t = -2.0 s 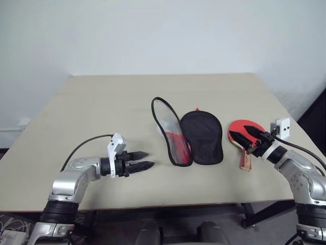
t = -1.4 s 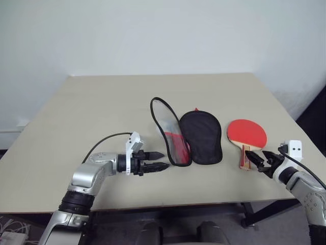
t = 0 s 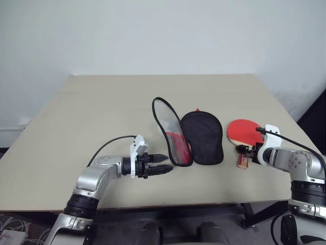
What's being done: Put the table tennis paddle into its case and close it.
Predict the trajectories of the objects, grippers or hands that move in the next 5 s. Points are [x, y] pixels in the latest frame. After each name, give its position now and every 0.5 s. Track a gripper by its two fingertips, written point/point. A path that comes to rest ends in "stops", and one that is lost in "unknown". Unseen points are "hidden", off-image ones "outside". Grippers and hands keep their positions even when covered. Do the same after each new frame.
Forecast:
red table tennis paddle: [246, 139] [242, 133] [238, 126] [224, 122] [205, 130] [201, 131] [200, 131] [202, 131] [203, 131] [205, 131] [207, 132]
red and black paddle case: [188, 135] [188, 135] [188, 135] [188, 135] [188, 135] [186, 134] [184, 134] [190, 133] [198, 133] [204, 135] [206, 136]
left gripper: [174, 167]/[169, 158] [173, 167]/[168, 158] [173, 167]/[168, 157] [173, 166]/[168, 156] [174, 166]/[169, 156] [173, 166]/[168, 156] [173, 166]/[168, 156] [179, 161]/[174, 152] [188, 154]/[184, 147] [191, 149]/[189, 146] [206, 145]/[203, 145]
right gripper: [236, 148]/[248, 151] [234, 143]/[244, 145] [232, 137]/[241, 138] [221, 134]/[229, 135] [204, 142]/[213, 143] [200, 143]/[209, 144] [198, 141]/[210, 142] [221, 127]/[237, 129] [256, 113]/[270, 117] [264, 124]/[276, 129] [266, 131]/[278, 136]

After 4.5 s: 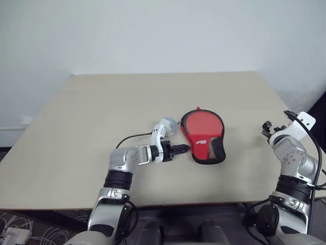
red table tennis paddle: [205, 131] [207, 132] [210, 132] [209, 143] [209, 159] [213, 166] [211, 166] stops
red and black paddle case: [204, 135] [206, 136] [209, 136] [208, 147] [208, 164] [212, 171] [210, 171] stops
white and blue plush zipper charm: [168, 127] [171, 127] [173, 127] [171, 128] [170, 130] [172, 133] [171, 135] stops
left gripper: [191, 149]/[189, 146] [206, 145]/[203, 145] [207, 149]/[205, 150] [204, 162]/[202, 162] [201, 182]/[199, 182] [200, 189]/[198, 190] [181, 183]/[178, 184] [213, 166]/[209, 158] [226, 164]/[221, 155] [227, 178]/[220, 158] [228, 178]/[219, 159]
right gripper: [264, 124]/[276, 129] [266, 131]/[278, 136] [271, 133]/[282, 138] [272, 134]/[283, 140] [272, 135]/[282, 141] [271, 137]/[281, 142] [271, 136]/[282, 141] [268, 125]/[280, 132] [230, 112]/[245, 117] [193, 116]/[200, 117] [166, 124]/[172, 124]

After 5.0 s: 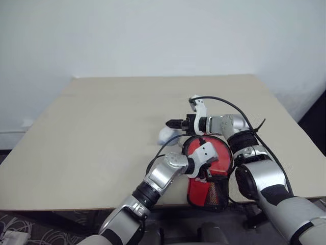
red table tennis paddle: [209, 166] [207, 165] [206, 165] [206, 165] [207, 165] [211, 165] [221, 168] [224, 168] stops
red and black paddle case: [208, 171] [206, 170] [205, 170] [205, 170] [206, 170] [209, 170] [218, 172] [220, 172] stops
white and blue plush zipper charm: [169, 136] [167, 136] [168, 134] [181, 126] [209, 121] [240, 131] [266, 148] [266, 154] [263, 158] [255, 168] [243, 192]
left gripper: [228, 178]/[219, 159] [226, 173]/[217, 158] [224, 172]/[216, 157] [224, 172]/[216, 157] [225, 171]/[216, 156] [226, 171]/[217, 156] stops
right gripper: [166, 124]/[172, 124] [162, 134]/[169, 132] [168, 132]/[172, 130] [182, 123]/[185, 122] [209, 118]/[212, 117] [242, 131]/[244, 128] [270, 151]/[272, 148] [269, 156]/[271, 154] [266, 161]/[269, 159] [259, 172]/[261, 169] [248, 195]/[251, 193]

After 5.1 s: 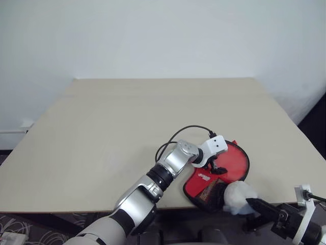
red table tennis paddle: [223, 170] [224, 174] [224, 175] [223, 174] [223, 173] [224, 168] [221, 154] [218, 146] [216, 146] [215, 146] [213, 146]
red and black paddle case: [219, 175] [220, 178] [219, 179] [219, 179] [219, 177] [219, 172] [215, 157] [212, 148] [210, 149] [209, 149] [208, 149]
white and blue plush zipper charm: [241, 198] [228, 222] [215, 228] [203, 227] [195, 213] [189, 194] [188, 165] [188, 146] [189, 146] [188, 148] [186, 148]
left gripper: [228, 170]/[218, 157] [227, 170]/[217, 156] [224, 169]/[215, 156] [221, 166]/[212, 153] [210, 149]/[199, 139] [203, 137]/[191, 131] [200, 130]/[188, 126] [197, 126]/[186, 123] [189, 128]/[178, 125] [173, 132]/[162, 128] [154, 156]/[144, 146]
right gripper: [246, 200]/[249, 199] [234, 225]/[237, 221] [219, 231]/[223, 227] [209, 231]/[213, 227] [200, 210]/[203, 207] [192, 188]/[196, 186] [192, 162]/[196, 160] [192, 145]/[198, 142] [196, 142]/[207, 138] [209, 133]/[221, 130] [220, 141]/[230, 133]

